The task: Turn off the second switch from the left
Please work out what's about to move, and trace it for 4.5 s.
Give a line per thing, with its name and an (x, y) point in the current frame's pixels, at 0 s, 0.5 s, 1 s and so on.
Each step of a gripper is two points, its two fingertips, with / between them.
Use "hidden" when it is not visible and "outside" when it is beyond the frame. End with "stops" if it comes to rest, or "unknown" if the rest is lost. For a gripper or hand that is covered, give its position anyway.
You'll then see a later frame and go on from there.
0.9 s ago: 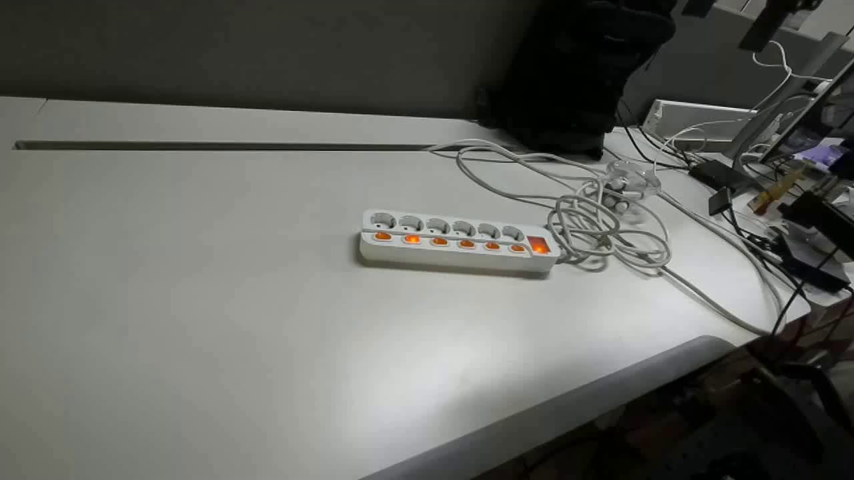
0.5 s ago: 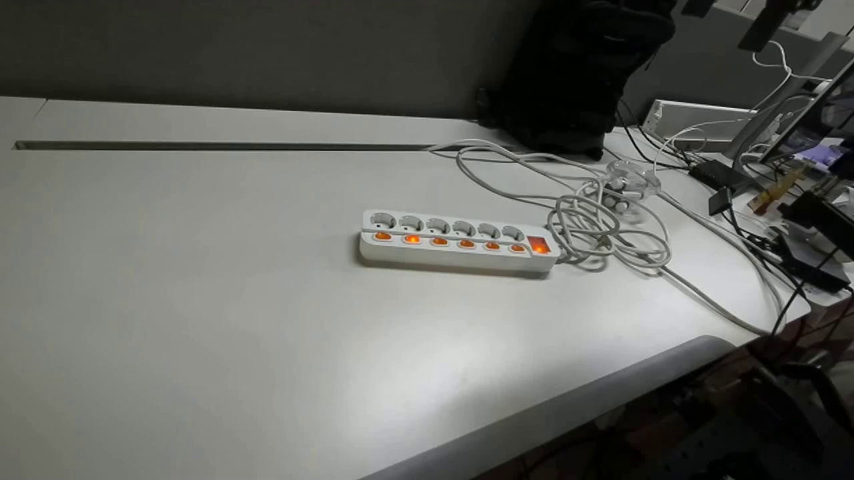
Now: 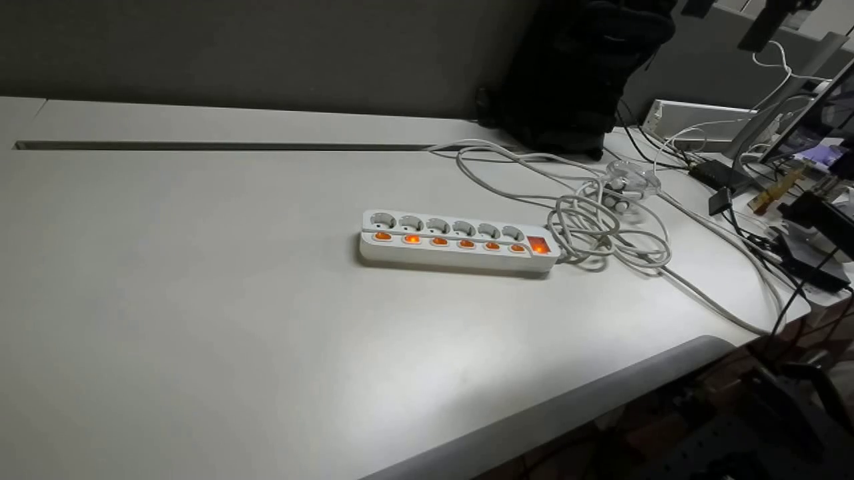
black robot gripper: (693, 15)/(750, 49) (606, 83)/(664, 106) (522, 175)/(570, 178) (476, 228)/(500, 226) (466, 244)/(474, 244) (467, 247)/(474, 247) (448, 248)/(454, 248) (419, 246)/(424, 246) stops

